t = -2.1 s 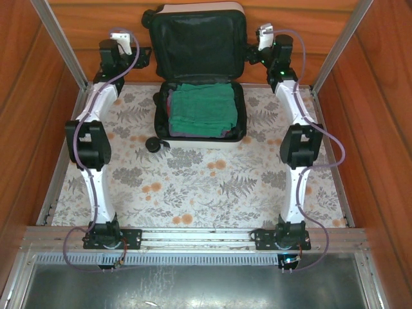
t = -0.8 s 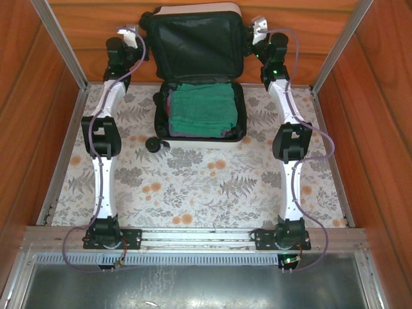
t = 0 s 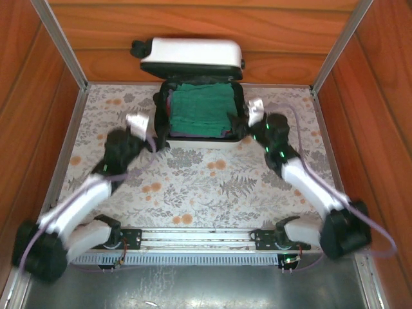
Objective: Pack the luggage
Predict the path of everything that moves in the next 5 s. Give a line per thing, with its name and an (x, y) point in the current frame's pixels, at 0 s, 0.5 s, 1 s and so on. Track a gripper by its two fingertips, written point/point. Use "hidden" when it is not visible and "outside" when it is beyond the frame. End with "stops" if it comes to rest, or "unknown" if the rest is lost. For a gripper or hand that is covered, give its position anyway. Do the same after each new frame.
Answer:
white hard-shell suitcase: (197, 95) (197, 102) (198, 106) (206, 109) (223, 113) (234, 114) (245, 114) (245, 114) (245, 114) (240, 116) (234, 118)
robot's left gripper: (146, 114)/(167, 124) (105, 107)/(137, 109) (122, 104)/(137, 102) (151, 116)/(162, 114) (194, 155)/(206, 156) (215, 133)/(235, 144) (143, 110)/(164, 109) (179, 107)/(193, 107) (191, 100)/(203, 100) (193, 111)/(206, 112) (188, 141)/(202, 146)
robot's right gripper: (229, 112)/(245, 105) (257, 146)/(268, 146) (244, 143)/(249, 143) (253, 150)/(257, 150) (254, 147)/(266, 148) (262, 138)/(280, 141) (226, 127)/(247, 126) (251, 129)/(266, 130) (294, 125)/(302, 130) (287, 113)/(295, 116) (270, 103)/(280, 106)

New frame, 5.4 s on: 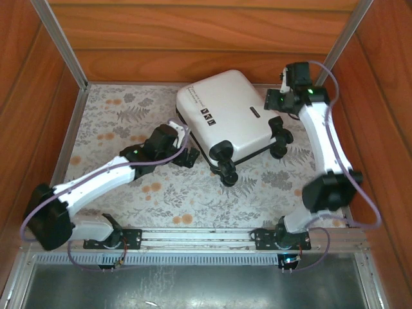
white hard-shell suitcase: (229, 120) (229, 120) (229, 120) (229, 120) (229, 120) (230, 120) (229, 121) (226, 121) (220, 121) (214, 121) (209, 121)
robot's left gripper: (178, 144)/(199, 153) (181, 168)/(194, 179) (187, 166)/(198, 175) (193, 156)/(201, 165) (199, 152)/(206, 161) (205, 153)/(208, 158) (205, 157)/(205, 157) (203, 162)/(203, 162) (201, 171)/(202, 171) (207, 172)/(207, 172) (212, 167)/(212, 167)
robot's right gripper: (268, 102)/(286, 105) (226, 157)/(245, 154) (218, 164)/(236, 159) (218, 163)/(230, 159) (218, 163)/(230, 159) (220, 161)/(230, 158) (219, 161)/(228, 158) (208, 159)/(217, 157) (199, 155)/(208, 152) (194, 157)/(203, 154) (171, 151)/(181, 150)

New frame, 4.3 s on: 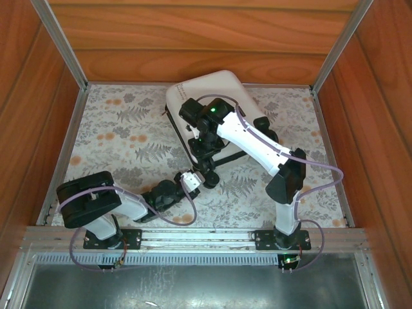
white hard-shell suitcase: (216, 121) (210, 120) (207, 122) (206, 122) (206, 123) (201, 124) (180, 128) (172, 128) (170, 126) (173, 123) (174, 122)
robot's left gripper: (206, 174)/(206, 174) (210, 168)/(210, 168) (212, 168)/(212, 168) (216, 170)/(216, 170) (216, 170)/(216, 171) (215, 170)/(215, 170) (218, 169)/(218, 169) (220, 166)/(234, 177) (211, 160)/(232, 177) (190, 144)/(214, 156) (204, 148)/(224, 153)
robot's right gripper: (198, 158)/(207, 154) (182, 153)/(191, 152) (164, 148)/(180, 142) (239, 147)/(261, 146) (240, 154)/(258, 152) (238, 153)/(247, 151) (207, 157)/(216, 157) (191, 156)/(205, 157) (232, 140)/(253, 141) (242, 163)/(261, 160) (236, 164)/(252, 160)

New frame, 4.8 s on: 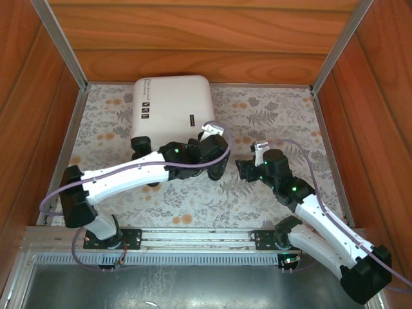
white hard-shell suitcase: (174, 122) (174, 122) (174, 122) (174, 122) (173, 122) (173, 122) (171, 121) (176, 121) (185, 128) (187, 131) (187, 132)
robot's left gripper: (201, 145)/(224, 154) (202, 153)/(218, 155) (205, 153)/(215, 154) (205, 154)/(216, 153) (205, 154)/(215, 154) (204, 154)/(214, 153) (200, 155)/(210, 155) (189, 159)/(199, 163) (183, 168)/(191, 175) (177, 175)/(183, 184) (177, 173)/(182, 183)
robot's right gripper: (236, 162)/(253, 157) (236, 166)/(251, 162) (226, 171)/(240, 167) (214, 170)/(225, 162) (209, 168)/(216, 161) (210, 163)/(212, 162) (212, 163)/(212, 163) (215, 160)/(215, 160) (230, 141)/(230, 141) (243, 137)/(243, 137) (245, 134)/(245, 134)

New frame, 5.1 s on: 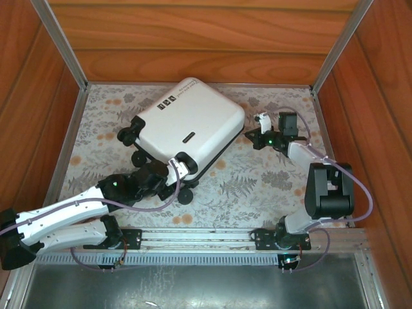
white hard-shell suitcase: (187, 133) (188, 134) (182, 138) (180, 136) (181, 136) (181, 136) (186, 134) (197, 126) (171, 123) (159, 126) (159, 126)
robot's left gripper: (176, 171)/(182, 181) (176, 166)/(182, 176) (167, 175)/(171, 186) (169, 173)/(173, 184) (166, 162)/(177, 188) (121, 137)/(134, 136) (121, 162)/(127, 160) (139, 125)/(145, 124) (139, 86)/(157, 87) (94, 124)/(115, 119) (102, 155)/(118, 146)
robot's right gripper: (247, 134)/(247, 134) (253, 124)/(253, 124) (242, 122)/(242, 122) (237, 116)/(237, 116) (244, 94)/(251, 93) (241, 92)/(245, 92) (225, 107)/(228, 106) (243, 116)/(246, 116) (203, 157)/(205, 155) (217, 146)/(227, 146) (199, 163)/(207, 162)

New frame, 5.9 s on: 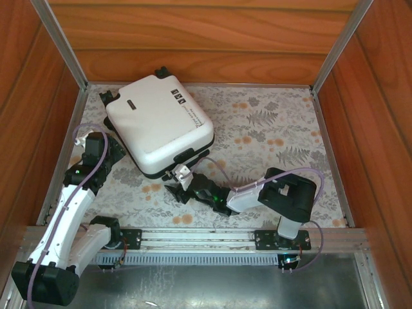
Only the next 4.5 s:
white hard-shell suitcase: (159, 126) (159, 126) (158, 126) (158, 126) (162, 125) (165, 124) (168, 123) stops
robot's left gripper: (102, 155)/(118, 144) (104, 155)/(120, 144) (105, 155)/(121, 145) (109, 152)/(123, 144) (129, 127)/(143, 124) (140, 125)/(154, 121) (140, 121)/(154, 117) (142, 116)/(156, 112) stops
robot's right gripper: (166, 185)/(176, 173) (164, 178)/(174, 169) (169, 172)/(171, 170) (169, 172)/(169, 172) (171, 172)/(171, 172) (178, 169)/(178, 169) (198, 161)/(198, 161) (199, 162)/(199, 162) (202, 159)/(202, 159) (210, 152)/(210, 152)

